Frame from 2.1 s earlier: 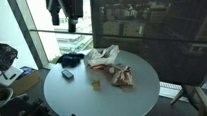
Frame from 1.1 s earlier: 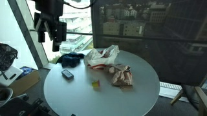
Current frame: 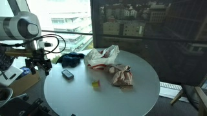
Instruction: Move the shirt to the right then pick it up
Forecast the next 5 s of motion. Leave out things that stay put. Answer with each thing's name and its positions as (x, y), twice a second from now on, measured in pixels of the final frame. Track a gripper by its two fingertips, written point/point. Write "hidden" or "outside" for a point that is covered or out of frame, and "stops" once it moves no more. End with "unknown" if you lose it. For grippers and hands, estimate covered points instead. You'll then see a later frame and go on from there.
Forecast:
dark blue shirt: (70, 60) (70, 60) (70, 60) (70, 60) (70, 60) (70, 60) (70, 59) (73, 58) (77, 57) (82, 56) (85, 55)
gripper: (47, 75)/(35, 74) (58, 69)/(47, 69) (59, 66)/(49, 66) (59, 66)/(49, 67) (62, 66)/(53, 67) (71, 62)/(62, 64) (71, 62)/(65, 63) (69, 59)/(68, 59) (78, 51)/(77, 52) (91, 45)/(90, 45) (90, 40)/(88, 40)

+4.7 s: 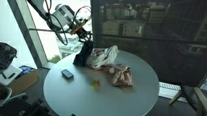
dark blue shirt: (83, 55) (85, 55) (92, 62) (96, 67) (99, 72) (102, 79) (104, 83) stops
gripper: (92, 43)/(91, 44) (91, 38)/(90, 39) (106, 45)/(104, 46) (112, 51)/(110, 52) (113, 52)/(110, 55) (105, 49)/(94, 55) (89, 50)/(78, 53) (89, 51)/(78, 54) (92, 67)/(81, 68) (92, 79)/(81, 78) (94, 82)/(84, 80)

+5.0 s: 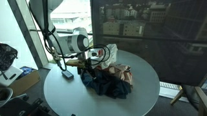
dark blue shirt: (104, 83) (104, 83) (104, 83) (104, 83) (102, 85) (98, 90) stops
gripper: (94, 82)/(84, 80) (96, 83)/(87, 82) (94, 84)/(91, 83) (95, 84)/(94, 84) (91, 84)/(91, 84) (82, 92)/(80, 92) (87, 89)/(79, 87) (91, 88)/(82, 85) (97, 93)/(88, 89) (98, 94)/(91, 91) (98, 94)/(92, 91)

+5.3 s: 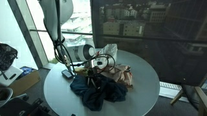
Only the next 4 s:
dark blue shirt: (98, 90) (98, 87) (100, 81) (93, 63) (90, 65) (90, 83) stops
gripper: (98, 92)/(91, 90) (97, 83)/(90, 82) (94, 65)/(88, 65) (94, 40)/(87, 41) (95, 15)/(88, 17) (95, 13)/(87, 15) (90, 41)/(83, 40) (89, 65)/(80, 62) (89, 76)/(79, 72)

